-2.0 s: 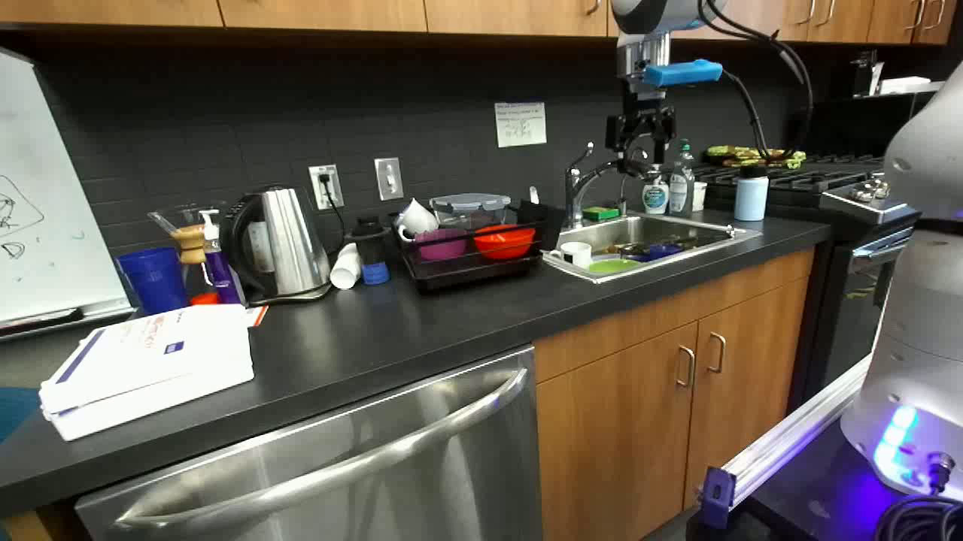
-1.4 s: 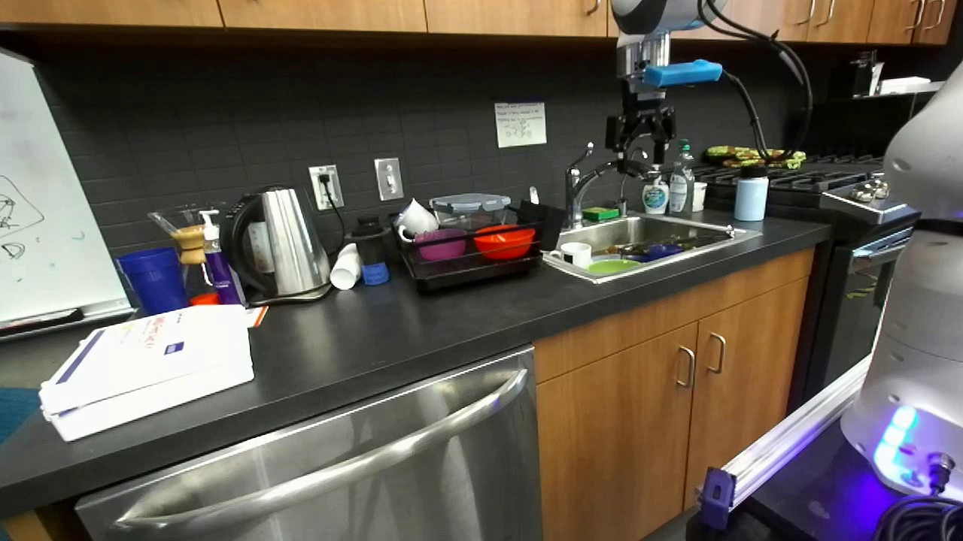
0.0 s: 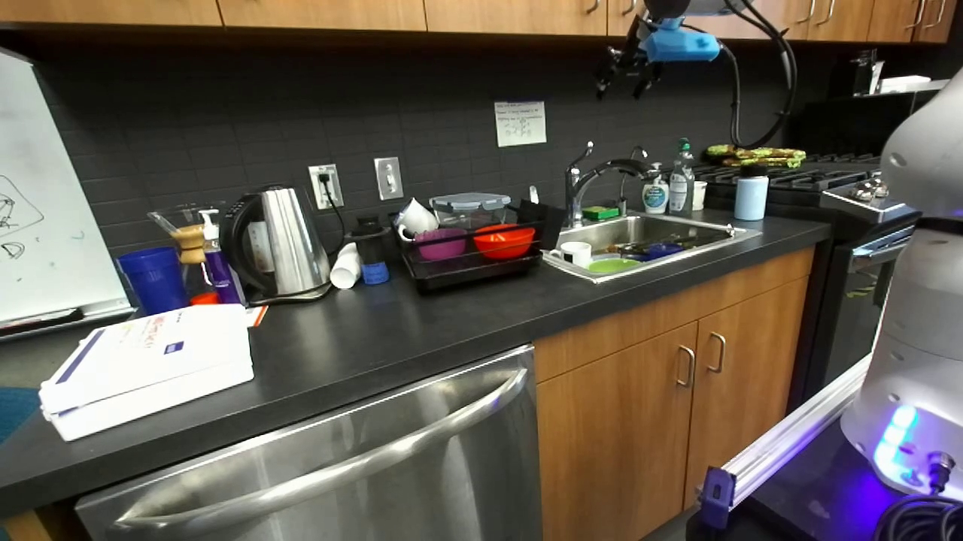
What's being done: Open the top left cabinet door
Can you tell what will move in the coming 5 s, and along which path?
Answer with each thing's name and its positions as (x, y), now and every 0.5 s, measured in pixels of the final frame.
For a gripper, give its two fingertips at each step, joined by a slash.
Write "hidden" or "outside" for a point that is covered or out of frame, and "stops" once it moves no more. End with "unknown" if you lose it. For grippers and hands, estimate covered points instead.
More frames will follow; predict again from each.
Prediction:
black robot gripper: (599, 98)/(636, 96) (588, 38)/(625, 40) (588, 18)/(624, 18) outside outside outside outside outside outside outside outside

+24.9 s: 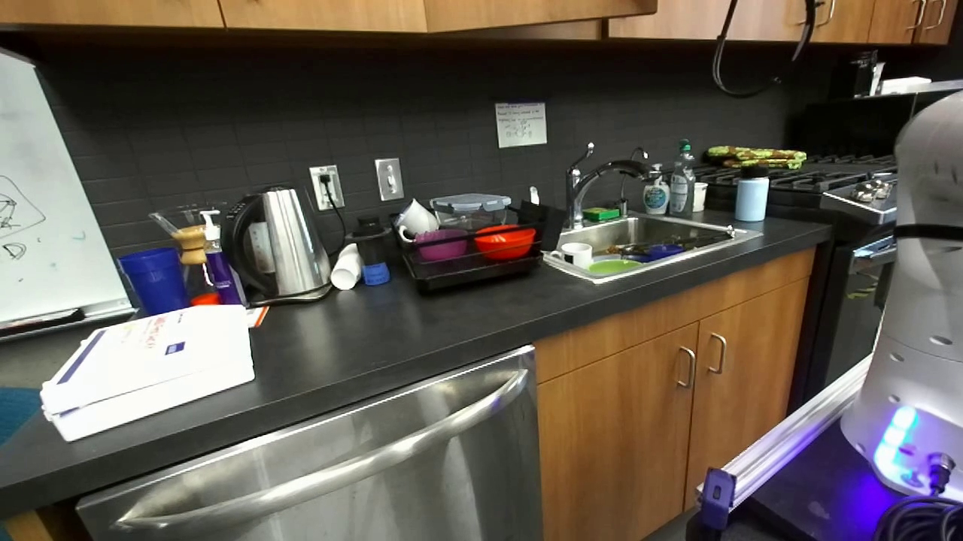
wooden cabinet door: (531, 10) (528, 10) (511, 10) (505, 10) (495, 10) (483, 10) (475, 10) (469, 10) (463, 10) (458, 10) (453, 10)

